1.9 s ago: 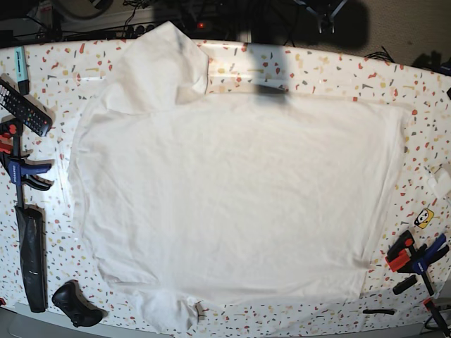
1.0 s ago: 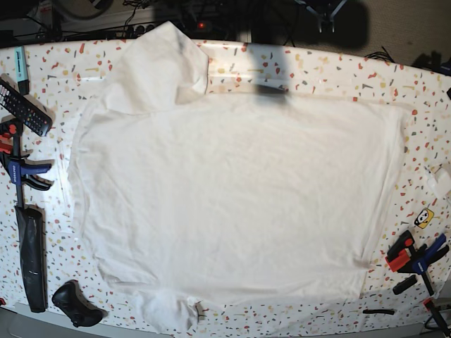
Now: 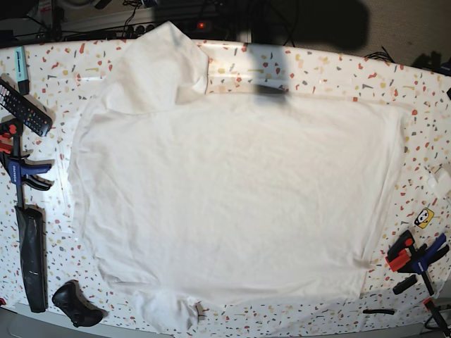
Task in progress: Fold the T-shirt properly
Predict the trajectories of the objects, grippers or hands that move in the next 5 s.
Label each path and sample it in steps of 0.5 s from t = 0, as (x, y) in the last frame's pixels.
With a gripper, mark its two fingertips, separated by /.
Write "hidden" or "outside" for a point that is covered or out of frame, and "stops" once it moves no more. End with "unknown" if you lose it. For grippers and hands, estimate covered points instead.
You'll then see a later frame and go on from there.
robot's left gripper: outside outside (365, 5)/(365, 5) (381, 35)/(381, 35) (386, 67)/(386, 67) (382, 84)/(382, 84) (396, 86)/(381, 86) (399, 116)/(381, 115) (397, 111)/(380, 110) (401, 116)/(383, 116) (408, 106)/(392, 107)
robot's right gripper: outside outside outside (140, 7)/(140, 7) (128, 52)/(128, 52) (147, 58)/(146, 58) (162, 45)/(141, 51) (95, 79)/(77, 79) (107, 68)/(95, 66) (128, 73)/(117, 72) (158, 66)/(147, 67)

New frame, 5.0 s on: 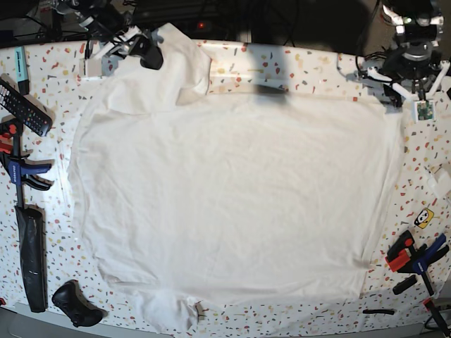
white T-shirt: (223, 189) (223, 189) (223, 189) (223, 189) (223, 188) (224, 180) (225, 172) (226, 184) (226, 198) (223, 207) (222, 210)
robot's left gripper: (408, 106)/(392, 107) (404, 122)/(390, 125) (402, 119)/(392, 123) (392, 124)/(390, 126) (391, 124)/(390, 125) (394, 115)/(392, 115) (416, 105)/(415, 105) (422, 123)/(420, 124) (416, 139)/(415, 139) (400, 165)/(398, 165) (392, 190)/(390, 190)
robot's right gripper: (158, 66)/(147, 67) (159, 64)/(146, 65) (159, 64)/(146, 65) (158, 63)/(146, 65) (150, 66)/(149, 66) (133, 66)/(133, 66) (109, 73)/(108, 73) (93, 96)/(92, 96) (88, 126)/(87, 126) (81, 159)/(80, 159) (86, 178)/(85, 178)

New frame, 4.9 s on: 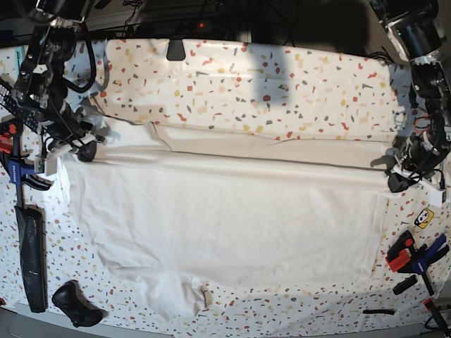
white T-shirt: (222, 209) (224, 214) (225, 218) stops
robot's left gripper: (393, 187)/(392, 188) (383, 193)/(382, 193) (377, 208)/(376, 209) (385, 220)/(374, 225) (375, 200)/(364, 205) (400, 197)/(390, 202) (386, 180)/(376, 185) (391, 176)/(380, 180) (374, 176)/(363, 181) (369, 175)/(362, 179) (368, 176)/(360, 179)
robot's right gripper: (86, 167)/(85, 167) (94, 202)/(93, 202) (91, 226)/(90, 226) (92, 226)/(82, 224) (102, 231)/(86, 228) (81, 218)/(67, 213) (70, 176)/(57, 173) (51, 169)/(37, 166) (41, 143)/(28, 138) (68, 144)/(56, 139) (68, 156)/(56, 150)

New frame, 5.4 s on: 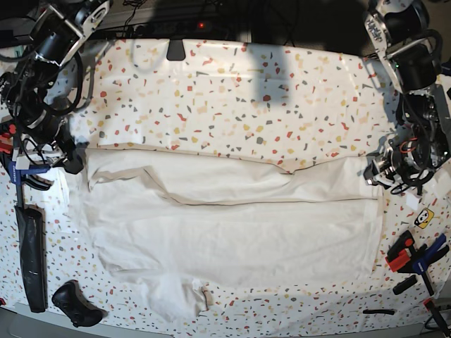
white T-shirt: (223, 219) (223, 218) (225, 196) (227, 168) (231, 156) (231, 146) stops
robot's left gripper: (368, 175)/(360, 178) (363, 172)/(361, 173) (375, 153)/(373, 153) (397, 116)/(395, 116) (398, 103)/(396, 103) (407, 100)/(405, 100) (411, 98)/(404, 99) (425, 121)/(415, 121) (426, 123)/(416, 124) (425, 148)/(415, 149) (434, 175)/(424, 178)
robot's right gripper: (79, 180)/(70, 172) (78, 170)/(77, 169) (68, 153)/(66, 153) (70, 117)/(68, 116) (71, 91)/(69, 90) (72, 84)/(70, 83) (73, 83)/(71, 82) (74, 87)/(71, 86) (78, 96)/(63, 98) (62, 134)/(44, 138) (68, 177)/(51, 178)

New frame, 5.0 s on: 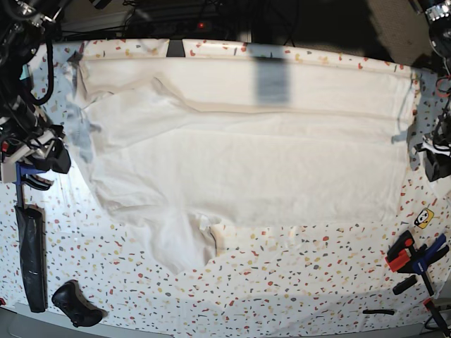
robot's left gripper: (434, 175)/(424, 178) (403, 185)/(388, 188) (404, 188)/(389, 191) (404, 188)/(389, 191) (404, 188)/(389, 191) (404, 189)/(390, 192) (404, 190)/(390, 193) (405, 191)/(390, 194) (405, 191)/(390, 194) (405, 192)/(391, 195) (405, 211)/(387, 213)
robot's right gripper: (68, 177)/(51, 178) (95, 211)/(77, 213) (100, 241)/(85, 238) (112, 220)/(98, 216) (130, 216)/(116, 216) (125, 210)/(123, 210) (117, 216)/(115, 216) (112, 211)/(110, 211) (127, 162)/(125, 163) (145, 157)/(143, 158) (153, 145)/(141, 152)

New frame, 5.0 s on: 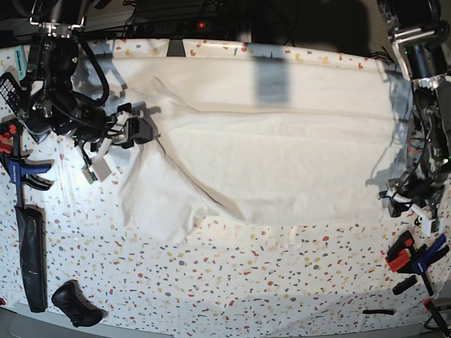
white T-shirt: (239, 142) (239, 142) (239, 142) (239, 142) (239, 142) (239, 142) (238, 142) (232, 145) (226, 150) (225, 157) (230, 146)
robot's left gripper: (405, 211)/(387, 213) (396, 217)/(379, 220) (389, 210)/(372, 213) (377, 206)/(376, 207) (377, 206)/(375, 207) (377, 206)/(375, 207) (377, 206)/(375, 207) (360, 209)/(359, 210) (373, 242)/(372, 242) (381, 235)/(379, 235) (404, 198)/(403, 198)
robot's right gripper: (153, 145)/(141, 152) (133, 151)/(120, 157) (95, 161)/(82, 164) (77, 202)/(65, 201) (100, 236)/(89, 232) (132, 226)/(122, 223) (131, 232)/(130, 232) (116, 254)/(115, 254) (100, 301)/(99, 300) (104, 271)/(103, 271) (123, 218)/(122, 218)

